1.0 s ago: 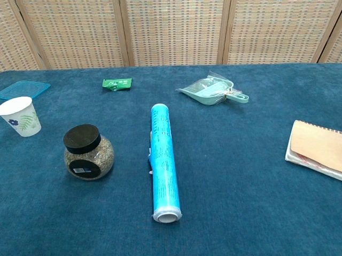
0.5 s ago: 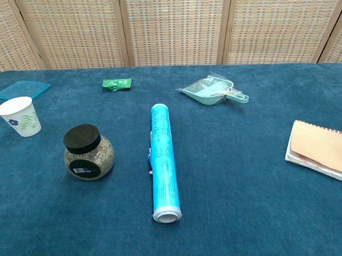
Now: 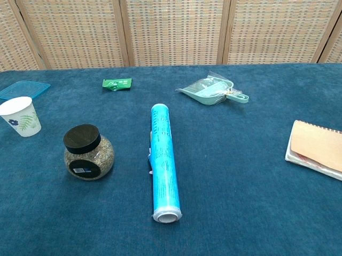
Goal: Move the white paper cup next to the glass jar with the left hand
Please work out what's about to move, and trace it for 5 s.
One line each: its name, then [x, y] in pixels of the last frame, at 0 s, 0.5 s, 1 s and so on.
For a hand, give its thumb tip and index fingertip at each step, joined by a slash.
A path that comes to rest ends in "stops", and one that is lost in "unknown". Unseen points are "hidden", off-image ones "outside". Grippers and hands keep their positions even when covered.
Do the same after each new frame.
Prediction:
white paper cup with leaf print: [21, 116] [21, 116] [21, 116] [21, 116] [20, 116] [19, 116] [25, 114] [28, 121] [23, 138] [34, 155] [47, 164]
left robot hand: outside outside outside [0, 115]/[16, 81] [5, 122]/[22, 92] [12, 123]/[26, 100] [18, 121]/[34, 100] [15, 132]/[41, 107] [4, 153]/[37, 123] [14, 169]/[53, 139] [27, 179]/[69, 150]

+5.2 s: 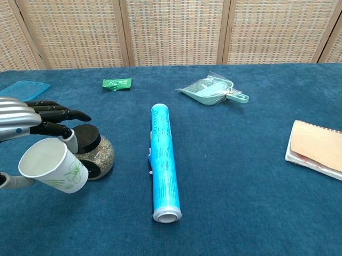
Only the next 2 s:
white paper cup with leaf print: [53, 165] [63, 172] [67, 187] [67, 187] [65, 189]
left robot hand: [34, 181]/[75, 152] [41, 185]/[83, 155] [44, 189]/[88, 158] [43, 183]/[100, 131] [9, 145]/[63, 77]

